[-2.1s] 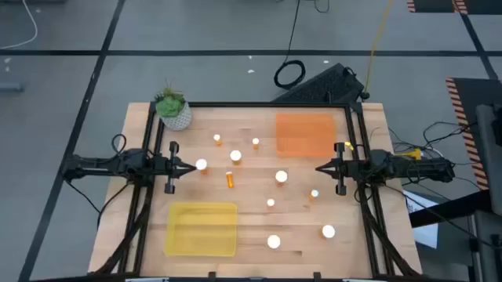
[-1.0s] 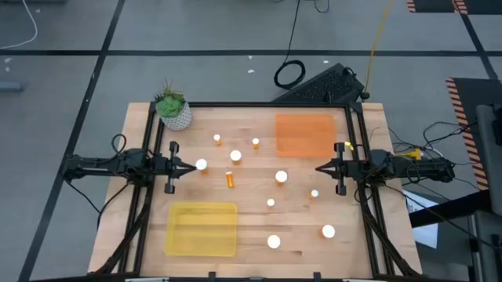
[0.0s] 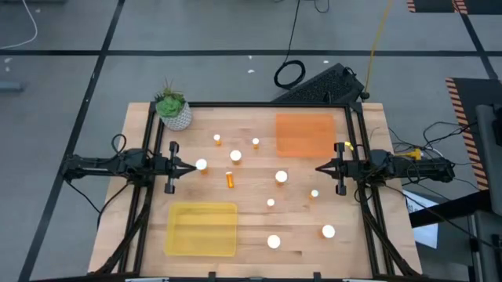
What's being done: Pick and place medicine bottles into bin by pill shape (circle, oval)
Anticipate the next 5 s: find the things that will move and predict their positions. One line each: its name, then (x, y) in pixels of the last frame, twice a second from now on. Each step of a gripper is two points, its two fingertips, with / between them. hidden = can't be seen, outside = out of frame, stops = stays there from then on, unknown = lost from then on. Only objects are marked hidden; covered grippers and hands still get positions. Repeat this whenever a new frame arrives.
robot's left gripper: (196, 169)/(196, 170) (196, 169)/(196, 170) (196, 169)/(196, 170) (196, 169)/(196, 170) (196, 169)/(196, 170) (197, 169)/(196, 170) (195, 167)/(195, 168) (189, 154)/(189, 155) (194, 146)/(194, 147) (208, 150)/(208, 151) (210, 152)/(210, 153)
robot's right gripper: (315, 171)/(315, 171) (315, 171)/(315, 171) (315, 171)/(315, 171) (315, 171)/(315, 171) (315, 171)/(315, 171) (315, 171)/(315, 171) (315, 171)/(315, 171) (315, 170)/(315, 170) (315, 170)/(315, 170) (321, 164)/(321, 164) (321, 148)/(321, 148)

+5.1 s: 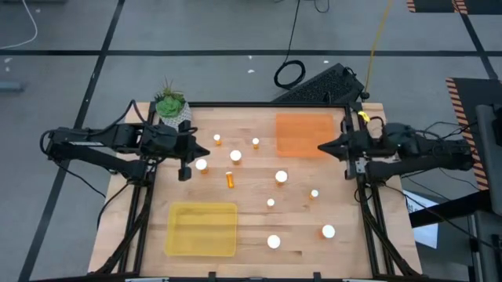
robot's left gripper: (210, 152)/(210, 153) (209, 154)/(209, 155) (213, 157)/(213, 159) (203, 158)/(203, 164) (203, 151)/(205, 168) (205, 154)/(207, 171) (202, 155)/(204, 172) (201, 155)/(203, 171) (201, 159)/(203, 168) stops
robot's right gripper: (317, 147)/(317, 147) (298, 151)/(298, 151) (297, 159)/(297, 159) (298, 163)/(298, 163) (298, 169)/(298, 169) stops

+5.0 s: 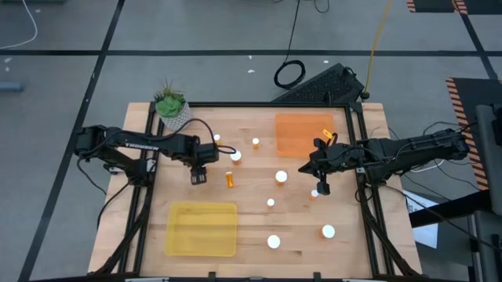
large orange pill bottle with white cap: (202, 166) hidden (206, 189) (199, 199) (190, 211) (187, 217) (189, 218) (189, 219) (189, 221) stops
robot's left gripper: (201, 160)/(202, 170) (201, 162)/(202, 173) (204, 174)/(204, 186) (190, 200)/(190, 213) (181, 206)/(183, 219) (180, 207)/(183, 218) (183, 209)/(186, 221) (184, 207)/(187, 221) (185, 211)/(188, 224) (188, 215)/(190, 226) (199, 205)/(200, 215)

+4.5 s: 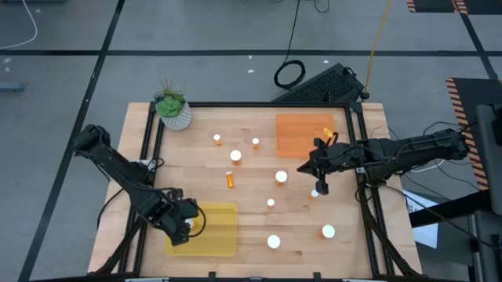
large orange pill bottle with white cap: (281, 178) (281, 178) (281, 178) (281, 178) (281, 178) (281, 178) (281, 178) (278, 179) (273, 179) (270, 172) (268, 172)
robot's left gripper: (188, 215)/(190, 226) (199, 205)/(200, 215) (207, 198)/(208, 209) (210, 198)/(212, 209) (212, 200)/(213, 211) (212, 199)/(214, 210) (212, 199)/(214, 210) (214, 199)/(215, 210) (237, 188)/(237, 200) (248, 169)/(249, 190) (259, 167)/(261, 188)
robot's right gripper: (298, 170)/(298, 170) (295, 169)/(295, 169) (283, 177)/(284, 172) (287, 186)/(289, 175) (287, 186)/(287, 176) (286, 186)/(286, 176) (280, 187)/(281, 177) (278, 186)/(278, 178) (273, 186)/(272, 178) (268, 178)/(269, 169) (262, 177)/(262, 168)

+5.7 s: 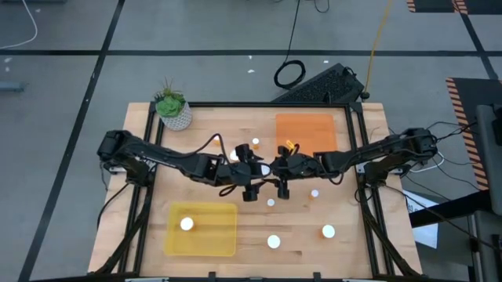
large orange pill bottle with white cap: (265, 172) (265, 173) (265, 173) (264, 176) (252, 185) (235, 201) (222, 214) (215, 219) (211, 219) stops
robot's left gripper: (264, 159)/(267, 180) (263, 158)/(266, 178) (265, 165)/(266, 178) (265, 169)/(266, 181) (252, 177)/(254, 190) (234, 196)/(236, 209) (222, 210)/(225, 222) (216, 214)/(218, 226) (209, 213)/(212, 225) (209, 213)/(212, 227) (208, 213)/(211, 229)
robot's right gripper: (262, 178)/(263, 169) (263, 178)/(263, 169) (262, 179)/(263, 170) (263, 182)/(263, 169) (273, 191)/(272, 172) (281, 189)/(280, 172) (282, 189)/(281, 172) (281, 188)/(281, 170) (280, 187)/(279, 170) (279, 187)/(279, 170) (273, 185)/(274, 168)

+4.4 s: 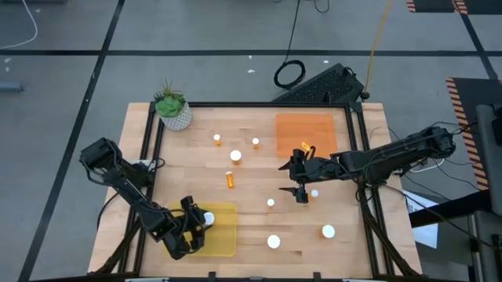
robot's left gripper: (209, 213)/(212, 226) (208, 213)/(211, 230) (209, 206)/(210, 224) (222, 176)/(224, 192) (228, 157)/(230, 173) (234, 150)/(235, 165) (234, 146)/(235, 163) (236, 145)/(238, 161) (235, 147)/(237, 162) (236, 150)/(237, 160) (232, 153)/(232, 164)
robot's right gripper: (279, 187)/(279, 170) (275, 185)/(276, 167) (270, 187)/(272, 170) (269, 184)/(271, 167) (272, 190)/(272, 173) (274, 190)/(274, 174) stops

